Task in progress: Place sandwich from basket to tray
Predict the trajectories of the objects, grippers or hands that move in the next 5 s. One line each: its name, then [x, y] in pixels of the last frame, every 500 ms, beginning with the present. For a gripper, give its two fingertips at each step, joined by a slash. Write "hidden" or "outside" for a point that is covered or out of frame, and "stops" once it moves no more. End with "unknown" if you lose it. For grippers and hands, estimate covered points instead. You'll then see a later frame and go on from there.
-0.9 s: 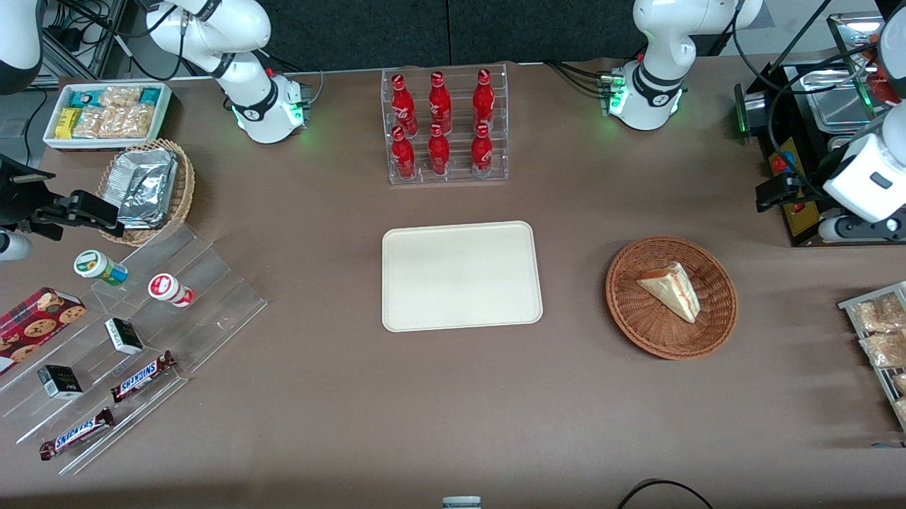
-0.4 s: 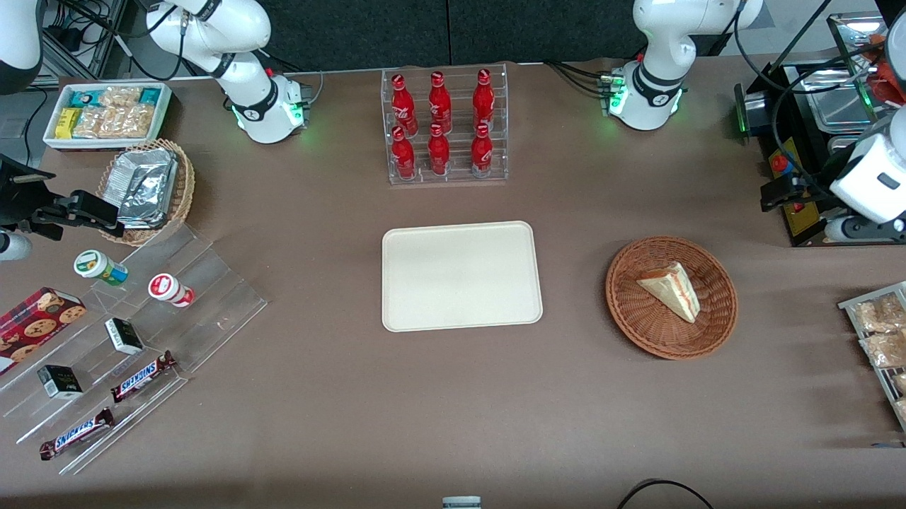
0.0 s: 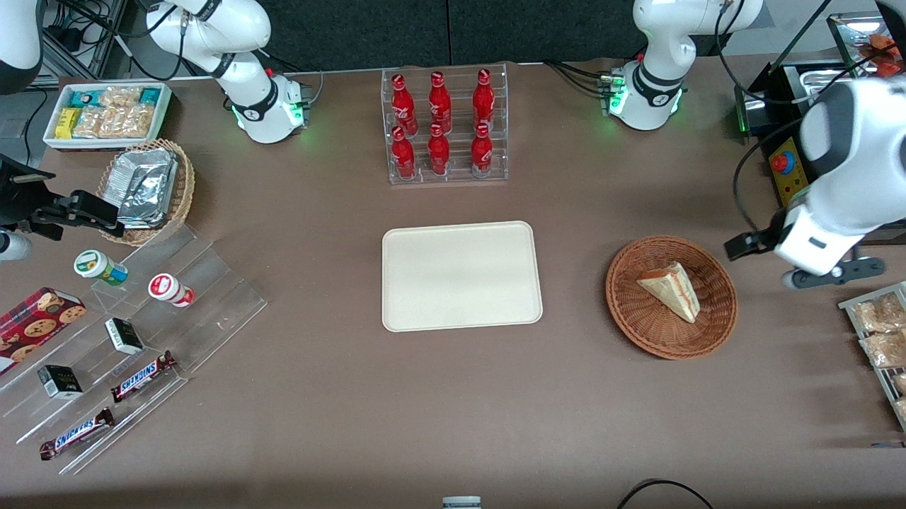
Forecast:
triangular sandwich: [672, 290] [672, 290] [672, 290] [672, 290] [680, 286] [651, 278] [558, 267] [483, 261] [458, 267] stops
gripper: [731, 258]/[779, 247] [693, 288]/[723, 264] [667, 294]/[694, 268] [663, 293]/[683, 274] [672, 283]/[679, 277] [655, 262]/[662, 259] [545, 242]/[552, 242] [480, 242]/[486, 242] [459, 252]/[465, 253] [447, 256]/[459, 256] [446, 259]/[483, 257]

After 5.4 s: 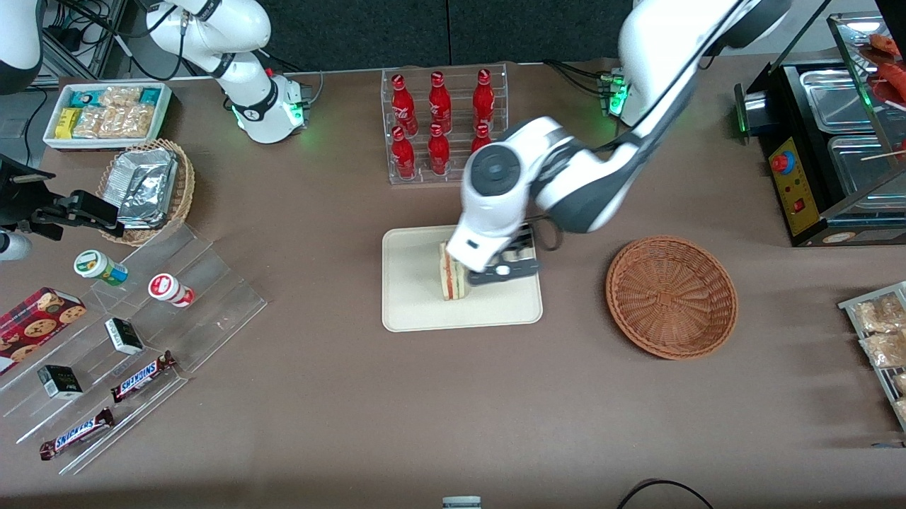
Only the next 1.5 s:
gripper: [470, 261]/[512, 253] [585, 248]/[635, 234] [696, 223]/[753, 214] [759, 183]/[818, 181]

